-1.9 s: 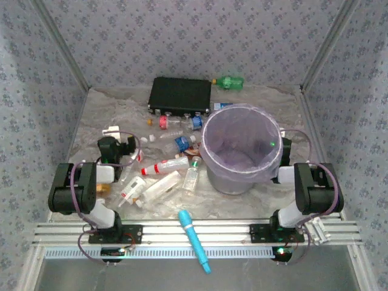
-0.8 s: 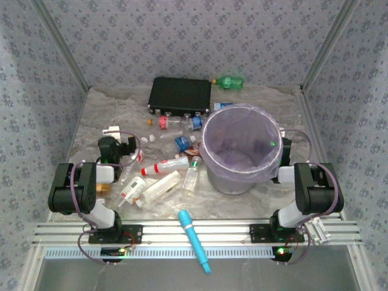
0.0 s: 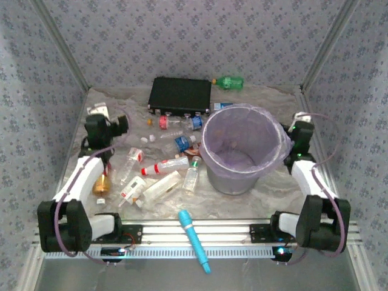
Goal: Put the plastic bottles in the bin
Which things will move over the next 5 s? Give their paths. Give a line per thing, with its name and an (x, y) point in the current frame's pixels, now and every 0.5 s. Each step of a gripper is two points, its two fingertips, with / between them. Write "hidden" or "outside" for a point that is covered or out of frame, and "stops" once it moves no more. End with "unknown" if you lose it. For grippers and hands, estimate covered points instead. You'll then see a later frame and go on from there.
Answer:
clear bottle with red-and-white label and white cap: (130, 164) (130, 164) (131, 161) (136, 138) (147, 117) (165, 111) (188, 100) (219, 82) (233, 116) (239, 148) (236, 151)
robot's left gripper: (98, 123)/(121, 118) (117, 156)/(139, 154) (124, 164)/(143, 163) (128, 155)/(141, 154) (142, 123)/(155, 124) (163, 118)/(175, 121) (161, 116)/(180, 121) (143, 136)/(164, 139) (150, 164)/(169, 168) (150, 174)/(170, 178) (149, 178)/(169, 183)
robot's right gripper: (278, 124)/(300, 130) (295, 138)/(312, 153) (295, 118)/(311, 132) (281, 96)/(297, 106) (197, 94)/(213, 93) (170, 105)/(184, 104) (171, 102)/(180, 102) (215, 69)/(224, 69) (244, 108)/(256, 106) (232, 143)/(243, 140) (227, 156)/(237, 153)

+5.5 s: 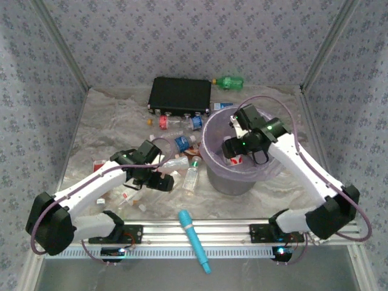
clear square bottle with cream label: (161, 190) (161, 190) (162, 183) (162, 172) (164, 136) (174, 126) (182, 123) (211, 116) (240, 109) (242, 135) (235, 153)
bottle with white-and-orange label: (131, 194) (130, 196) (127, 195) (121, 193) (121, 193) (125, 193) (128, 194) stops
clear bottle with red cap: (166, 166) (166, 166) (165, 164) (164, 161) (165, 158) stops
robot's left gripper: (149, 183)/(169, 187) (152, 187)/(171, 193) (154, 187)/(167, 192) (157, 170)/(169, 174) (156, 135)/(167, 139) (169, 128)/(179, 132) (170, 126)/(181, 131) (160, 133)/(179, 140) (169, 161)/(187, 166) (175, 175)/(193, 179) (177, 177)/(195, 181)
robot's right gripper: (228, 152)/(245, 147) (236, 134)/(255, 129) (239, 131)/(258, 127) (235, 122)/(252, 118) (196, 110)/(212, 104) (170, 115)/(185, 111) (171, 115)/(181, 112) (182, 94)/(192, 91) (242, 84)/(255, 81) (235, 123)/(248, 120) (224, 148)/(236, 145)

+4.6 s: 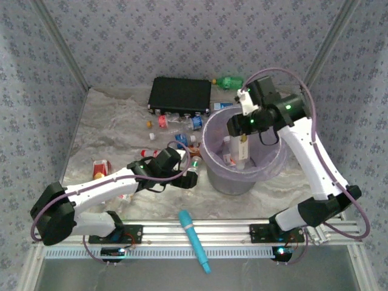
clear square bottle with cream label: (239, 144) (233, 155) (228, 158) (227, 157) stops
clear bottle with green neck band: (192, 176) (192, 176) (192, 176) (192, 176) (192, 175) (191, 173) (181, 153) (170, 131) (174, 127) (178, 122) (185, 107)
robot's left gripper: (176, 175)/(194, 179) (178, 177)/(195, 181) (178, 180)/(195, 183) (180, 179)/(196, 183) (180, 182)/(196, 185) (182, 184)/(194, 187) (171, 165)/(182, 168) (165, 139)/(175, 141) (174, 134)/(183, 137) (172, 134)/(185, 138) (148, 148)/(169, 150)
robot's right gripper: (231, 129)/(244, 127) (224, 150)/(236, 147) (220, 155)/(231, 153) (221, 154)/(237, 151) (230, 140)/(247, 139) (234, 129)/(251, 127) (231, 117)/(247, 115) (189, 103)/(206, 98) (172, 109)/(184, 106) (173, 107)/(180, 106) (179, 91)/(186, 89)

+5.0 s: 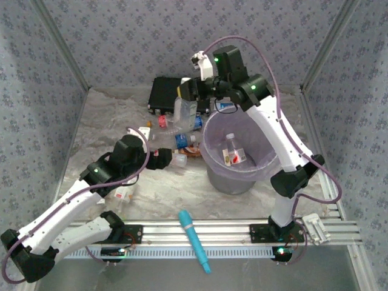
clear bottle with green neck band: (185, 107) (225, 109) (239, 138) (235, 148) (232, 155) stops
bottle with white-and-orange label: (123, 194) (123, 194) (123, 194) (123, 194) (123, 194) (122, 193) (131, 185) (142, 188) (144, 191) (147, 180) (155, 140)
robot's left gripper: (147, 148)/(169, 151) (124, 168)/(148, 167) (115, 183)/(138, 177) (117, 186)/(140, 180) (114, 189)/(136, 182) (117, 189)/(137, 183) (128, 177)/(146, 172) (128, 185)/(150, 180) (135, 194)/(153, 189) (141, 184)/(154, 181) (152, 145)/(163, 143)
robot's right gripper: (180, 91)/(187, 89) (227, 89)/(236, 87) (233, 125)/(241, 124) (227, 146)/(235, 145) (222, 145)/(236, 145) (229, 133)/(244, 132) (234, 126)/(249, 125) (234, 126)/(250, 126) (234, 126)/(249, 126) (231, 122)/(247, 122) (192, 113)/(207, 109)

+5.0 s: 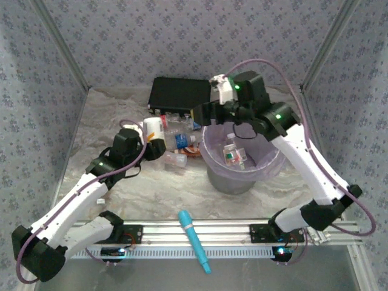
bottle with white-and-orange label: (155, 139) (174, 125) (177, 124) (178, 116) (203, 106) (246, 110) (246, 142) (246, 149) stops
bottle with red-and-gold label: (101, 180) (101, 180) (101, 180) (101, 180) (101, 180) (101, 180) (101, 180) (101, 180) (101, 180) (101, 180) (108, 176)
robot's left gripper: (151, 146)/(163, 143) (172, 132)/(180, 133) (176, 131)/(183, 132) (172, 132)/(185, 134) (161, 137)/(176, 138) (128, 150)/(148, 142) (107, 162)/(126, 149) (99, 170)/(117, 154) (90, 178)/(107, 161) (90, 185)/(104, 166) (102, 182)/(117, 166)
robot's right gripper: (193, 113)/(208, 109) (171, 123)/(186, 119) (172, 120)/(182, 117) (173, 113)/(181, 111) (205, 89)/(213, 87) (244, 103)/(254, 102) (242, 136)/(252, 134) (239, 144)/(252, 143) (232, 137)/(249, 134) (233, 133)/(250, 129) (232, 131)/(250, 127)

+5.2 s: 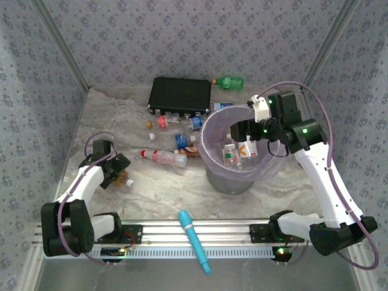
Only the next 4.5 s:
bottle with red-and-gold label: (113, 173) (113, 173) (113, 175) (122, 160) (151, 134) (172, 123) (177, 123) (191, 123) (213, 125) (236, 126)
robot's left gripper: (109, 180)/(124, 164) (111, 185)/(123, 167) (113, 183)/(121, 171) (123, 167)/(130, 157) (152, 137)/(160, 131) (179, 132)/(184, 131) (180, 131)/(186, 130) (168, 132)/(180, 130) (147, 157)/(161, 144) (150, 162)/(162, 148)
robot's right gripper: (232, 131)/(249, 127) (232, 132)/(249, 128) (231, 130)/(249, 127) (229, 125)/(249, 124) (203, 104)/(222, 101) (168, 109)/(184, 106) (167, 112)/(179, 110) (169, 99)/(181, 97) (219, 74)/(231, 73) (236, 110)/(250, 110)

